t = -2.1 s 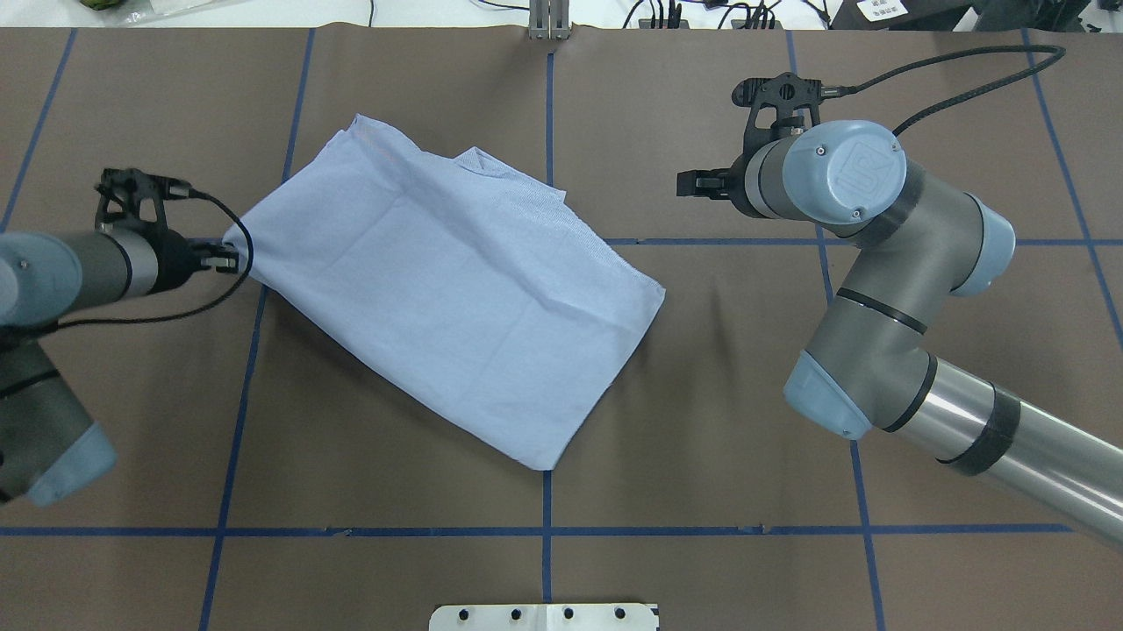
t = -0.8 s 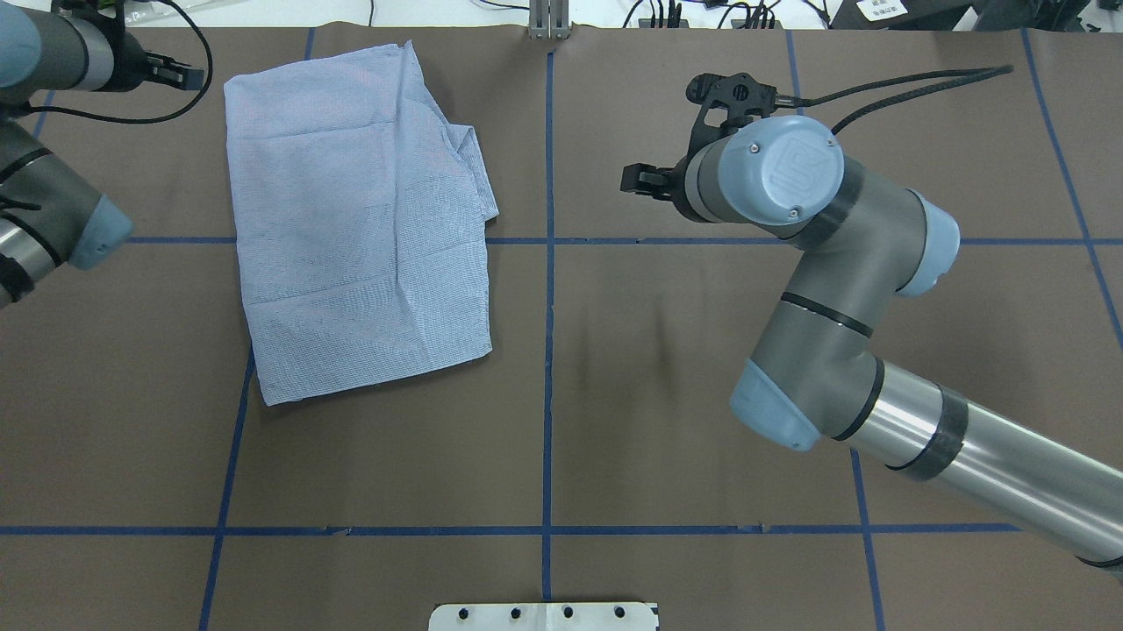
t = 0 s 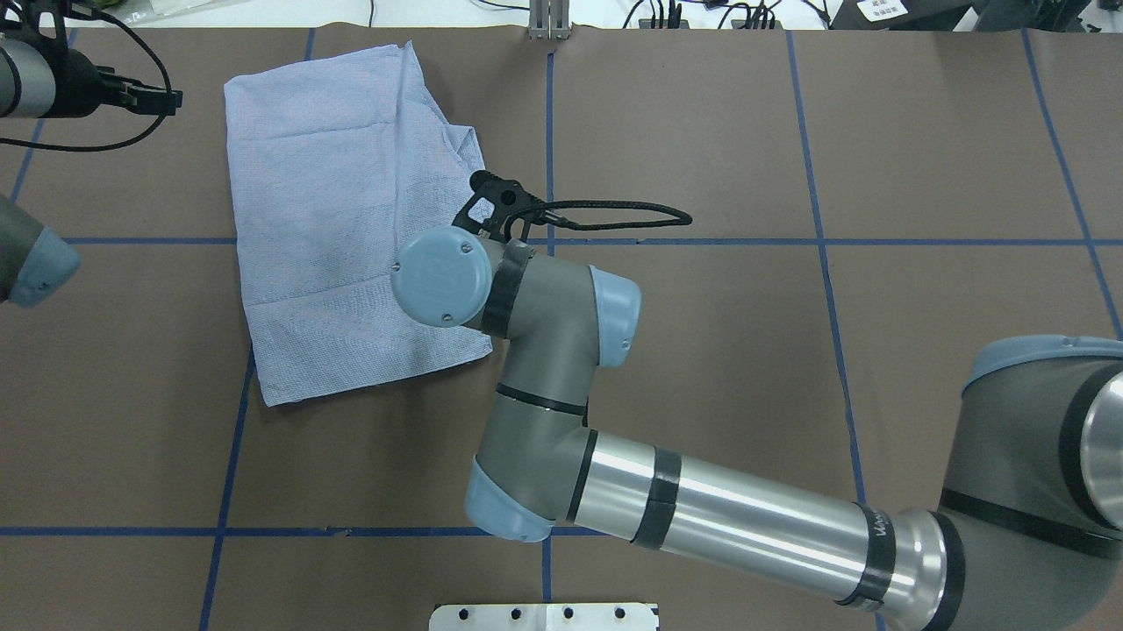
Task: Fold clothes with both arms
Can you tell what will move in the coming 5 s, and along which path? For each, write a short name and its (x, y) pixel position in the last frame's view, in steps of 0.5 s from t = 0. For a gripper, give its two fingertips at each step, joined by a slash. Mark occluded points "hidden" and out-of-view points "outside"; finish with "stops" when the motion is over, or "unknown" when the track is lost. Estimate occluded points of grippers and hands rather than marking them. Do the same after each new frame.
light blue shirt: (356, 224) (356, 224) (356, 224) (356, 224) (356, 224) (356, 224) (356, 222) (379, 232) (411, 249) (426, 263) (442, 277)
robot's left gripper: (114, 76)/(177, 98) (116, 79)/(179, 98) (126, 90)/(188, 106) (126, 92)/(187, 108) (126, 92)/(187, 109) (125, 93)/(187, 109) (128, 92)/(189, 109) (143, 95)/(202, 110) (167, 123)/(223, 130) (222, 243)/(274, 232) (314, 370)/(361, 339)
robot's right gripper: (462, 254)/(522, 284) (446, 303)/(501, 329) (455, 314)/(501, 335) (451, 324)/(495, 344) (453, 332)/(486, 346) (457, 336)/(472, 343) (464, 326)/(466, 327) (499, 299)/(502, 300) (569, 308)/(572, 309) (587, 346)/(589, 347) (587, 351)/(589, 352)

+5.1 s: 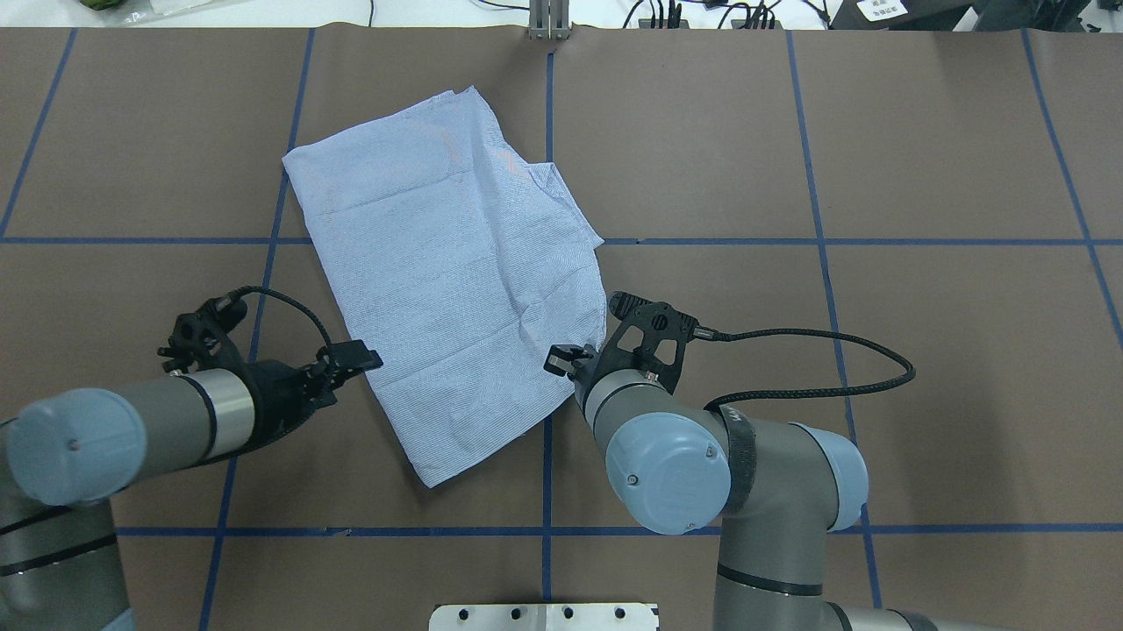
light blue shirt: (446, 280) (446, 280) (446, 280) (446, 280) (447, 280) (468, 297) (476, 307) (478, 315) (481, 322) (464, 309) (463, 293)
robot's left gripper: (337, 393)/(382, 358) (417, 458)/(453, 426) (417, 476)/(454, 445) (419, 482)/(452, 456) (437, 473)/(439, 470) (458, 466)/(458, 465) (461, 466)/(461, 465) (447, 466)/(447, 466) (402, 371)/(403, 370) (347, 260)/(348, 260) (347, 211)/(348, 211)
robot's right gripper: (587, 351)/(589, 352) (587, 350)/(589, 351) (587, 350)/(589, 351) (587, 350)/(589, 351) (589, 352)/(591, 352) (619, 366)/(621, 367) (647, 463)/(649, 464) (607, 472)/(610, 472) (584, 339)/(587, 340) (538, 238)/(541, 239) (505, 187)/(507, 188)

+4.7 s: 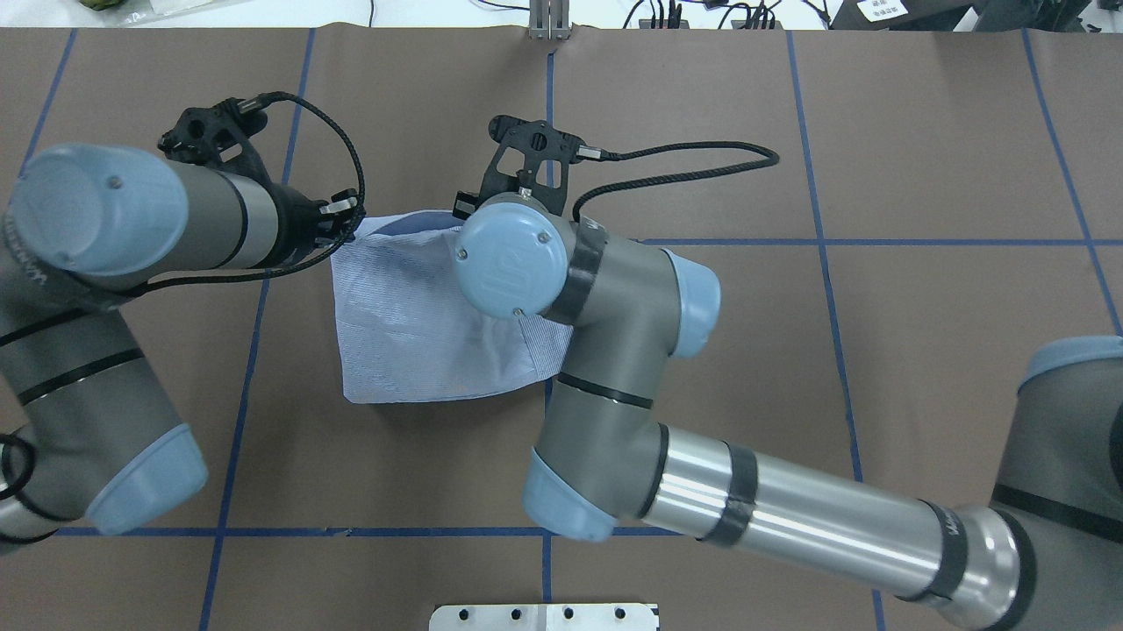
light blue shirt: (460, 305) (465, 287) (466, 281) stops
robot's left gripper: (347, 234)/(347, 234) (341, 201)/(342, 201) (349, 192)/(350, 192) (350, 193)/(351, 192) (324, 181)/(363, 177) (263, 162)/(327, 167) (133, 159)/(202, 179) outside outside outside outside
robot's right gripper: (515, 209)/(517, 210) (514, 181)/(516, 182) (528, 184)/(530, 184) (522, 186)/(524, 186) (477, 164)/(515, 173) (464, 146)/(531, 156) (617, 139)/(691, 135) (907, 141)/(983, 116) outside outside outside

